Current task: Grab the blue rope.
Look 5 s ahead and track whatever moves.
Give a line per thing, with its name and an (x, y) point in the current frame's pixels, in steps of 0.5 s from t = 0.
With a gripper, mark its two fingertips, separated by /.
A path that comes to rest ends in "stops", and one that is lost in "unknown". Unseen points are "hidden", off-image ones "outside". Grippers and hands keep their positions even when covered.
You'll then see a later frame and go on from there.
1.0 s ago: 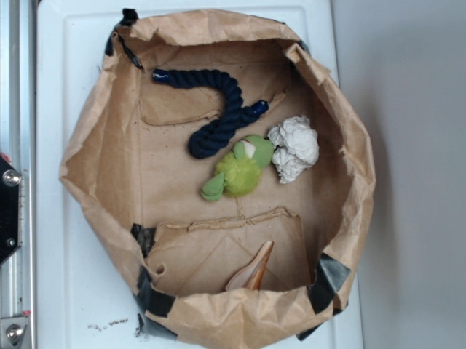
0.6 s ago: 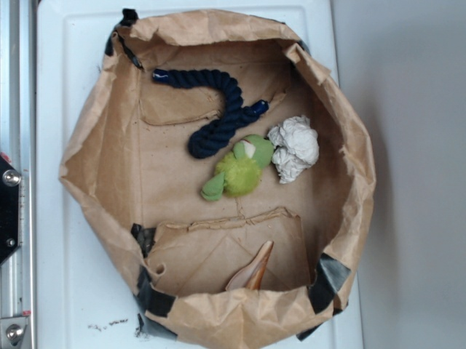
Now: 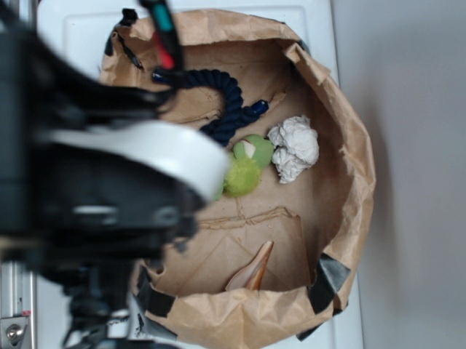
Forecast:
dark blue rope: (220, 109) hidden hidden hidden (220, 109) (220, 109) (220, 109) (220, 110) (222, 113) (223, 118) (224, 124)
black robot gripper: (120, 291)/(149, 174) (192, 216)/(227, 120) (201, 214)/(242, 120) (203, 186)/(239, 98) (206, 140)/(233, 62) (174, 152)/(206, 72) (177, 144)/(208, 69) (187, 126)/(213, 58) (192, 123)/(213, 62) (195, 119)/(211, 69) (195, 116)/(203, 86)

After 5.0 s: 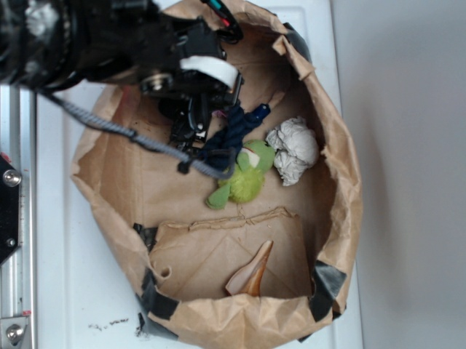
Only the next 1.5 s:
dark blue rope: (224, 124) (223, 131) (222, 149) (230, 144)
black robot gripper: (195, 116)/(203, 86) (192, 115)/(200, 91) (194, 115)/(200, 89) (198, 106)/(206, 79)

